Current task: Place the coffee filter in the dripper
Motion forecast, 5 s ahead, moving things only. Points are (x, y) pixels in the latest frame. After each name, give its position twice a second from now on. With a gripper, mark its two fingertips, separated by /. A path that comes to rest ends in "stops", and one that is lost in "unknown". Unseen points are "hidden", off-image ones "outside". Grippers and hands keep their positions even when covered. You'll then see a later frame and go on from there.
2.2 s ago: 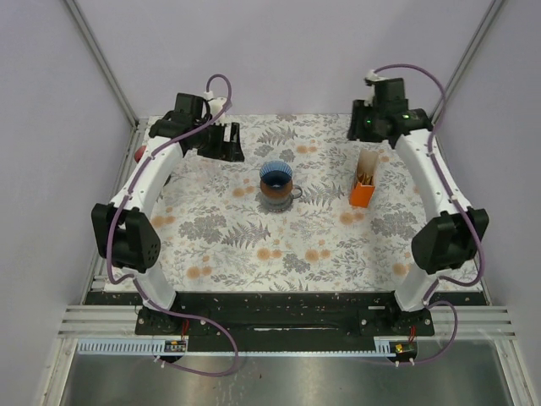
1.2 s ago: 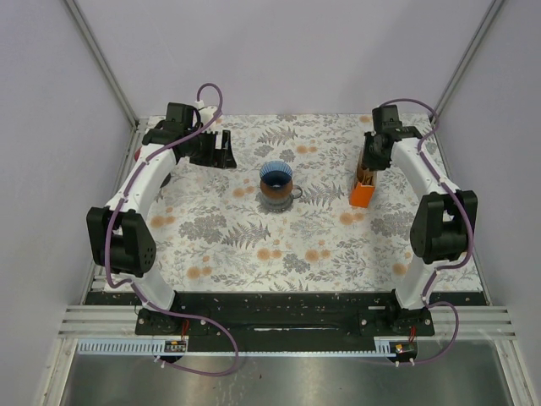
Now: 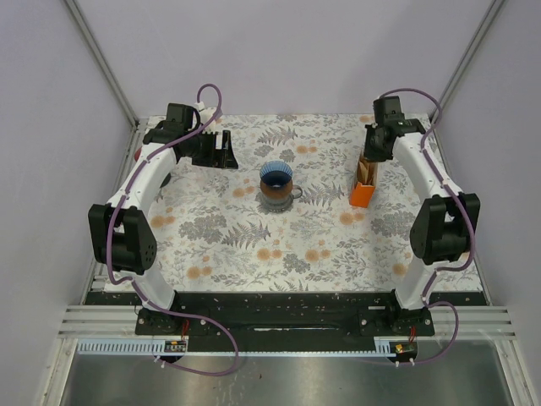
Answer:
brown paper coffee filter: (365, 167) (364, 141) (322, 146) (279, 155) (271, 162) (275, 166) (281, 166) (282, 166) (282, 166) (279, 168) (278, 169)
robot's left gripper: (217, 164)/(237, 166) (218, 165)/(237, 167) (216, 156)/(236, 159) (214, 155)/(234, 157) (217, 156)/(236, 158) (230, 162)/(250, 164) (230, 156)/(250, 159) (230, 156)/(250, 159) (230, 156)/(250, 159) (230, 156)/(250, 159) (234, 160)/(253, 160)
robot's right gripper: (369, 160)/(369, 160) (371, 138)/(371, 138) (304, 119)/(304, 119) (277, 150)/(277, 150) (280, 163)/(280, 163) (281, 165)/(291, 161) (281, 134)/(281, 134) (289, 142)/(289, 142) (284, 157)/(284, 157) (274, 173)/(274, 173) (274, 181)/(274, 181)

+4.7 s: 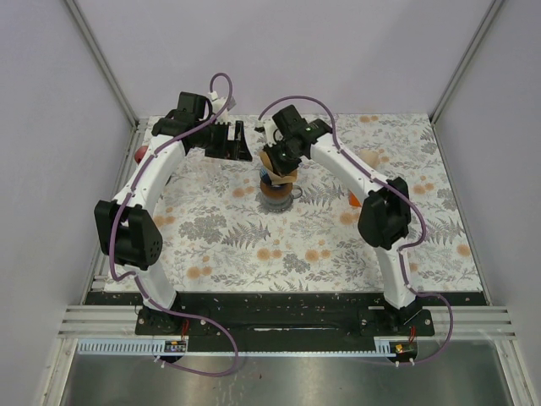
robot's left gripper: (231, 157)/(251, 158) (235, 165)/(254, 163) (242, 178)/(260, 174) (246, 174)/(262, 169) (253, 176)/(262, 174) stops
robot's right gripper: (276, 178)/(276, 178) (276, 183)/(276, 183) (276, 185)/(276, 185) (275, 185)/(275, 185) (274, 185)/(274, 185) (270, 183)/(271, 182) (266, 177)/(270, 175) (270, 166)/(281, 154) (282, 194)/(278, 168) (283, 191)/(278, 176) (277, 185)/(276, 183)

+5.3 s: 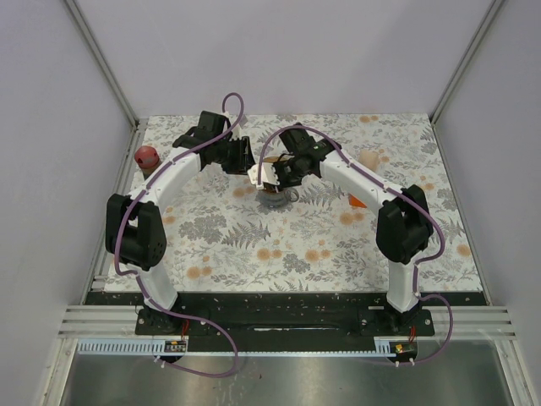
robot's left gripper: (252, 173)/(259, 173) (252, 174)/(260, 173) (252, 174)/(260, 173) (253, 173)/(260, 173) (253, 172)/(261, 171) (250, 174)/(262, 173) (246, 168)/(263, 168) (189, 144)/(211, 142) (134, 149)/(160, 145) (125, 155)/(147, 152) (140, 164)/(141, 164)
robot's right gripper: (278, 186)/(277, 182) (280, 192)/(276, 178) (277, 187)/(276, 183) (277, 189)/(275, 182) (275, 185)/(274, 183) (278, 194)/(273, 174) (276, 194)/(272, 166) (263, 160)/(276, 131) (276, 174)/(294, 150) stops

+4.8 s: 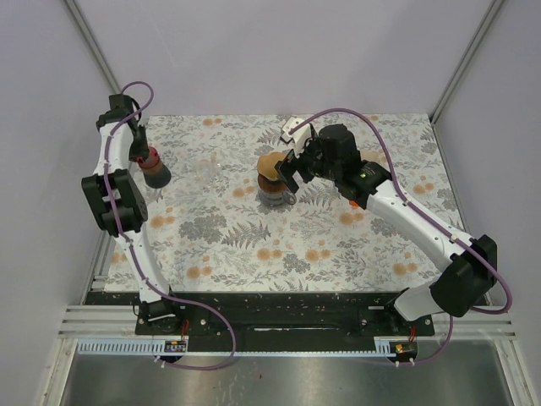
dark carafe with red rim: (153, 167) (156, 178) (208, 204) (249, 226) (265, 235) (270, 239) stops
clear ribbed dripper: (205, 168) (205, 168) hidden (205, 168) (205, 168) (205, 168) (205, 168) (205, 168) (208, 173) (217, 188) (251, 210)
robot's left gripper: (135, 161)/(143, 160) (142, 171)/(143, 171) (185, 179)/(186, 179) (248, 209)/(249, 210) (268, 219)/(269, 222) (268, 197)/(273, 216) (182, 144)/(202, 144) (185, 173)/(200, 167) (199, 166)/(200, 165) (190, 158)/(191, 159) (244, 210)/(244, 212)
robot's right gripper: (277, 176)/(296, 151) (278, 175)/(296, 151) (287, 162)/(310, 141) (309, 148)/(336, 133) (309, 147)/(337, 133) (310, 147)/(337, 133) (310, 149)/(337, 134) (310, 150)/(337, 135) (310, 150)/(337, 135) (297, 156)/(320, 138) (298, 156)/(321, 137)

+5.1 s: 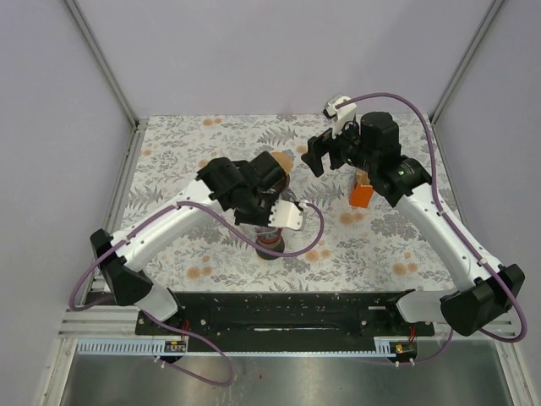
orange filter box: (364, 179) (364, 179) (364, 179) (364, 179) (364, 179) (364, 179) (365, 181) (369, 188) stops
robot's left gripper: (254, 217)/(253, 219) (256, 220)/(256, 222) (262, 227)/(261, 228) (262, 227)/(260, 243) (271, 192)/(271, 226) (213, 149)/(237, 173) (208, 153)/(233, 174) stops
robot's right gripper: (303, 156)/(327, 138) (308, 157)/(333, 140) (308, 157)/(333, 140) (308, 158)/(333, 140) (327, 148)/(353, 141) (357, 155)/(368, 155) (359, 164)/(370, 165) (363, 169)/(373, 170) (369, 169)/(378, 169) (361, 186)/(374, 186) (367, 189)/(367, 189)

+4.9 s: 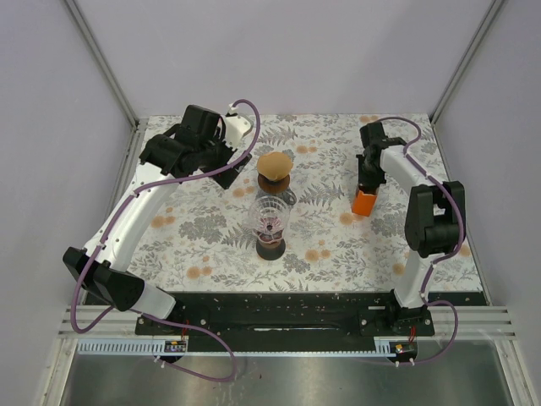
orange filter box: (367, 190) (367, 190) (367, 190) (361, 175) (351, 147) (309, 141) (281, 154) (277, 156) (278, 156) (276, 164) (274, 164)
robot's left gripper: (210, 156)/(234, 177) (210, 156)/(234, 178) (209, 156)/(234, 178) (209, 157)/(233, 178) (212, 148)/(236, 170) (219, 121)/(244, 147) (248, 111)/(272, 140) (257, 126)/(271, 142) (261, 135)/(261, 135) (258, 141)/(258, 141) (258, 139)/(259, 140)
robot's right gripper: (367, 190)/(367, 190) (375, 163)/(375, 163) (372, 169)/(387, 169) (381, 182)/(381, 182) (367, 142)/(367, 142) (323, 133)/(323, 133) (288, 147)/(288, 147) (286, 144)/(286, 144) (282, 146)/(288, 139) (287, 154)/(300, 138) (277, 166)/(280, 161)

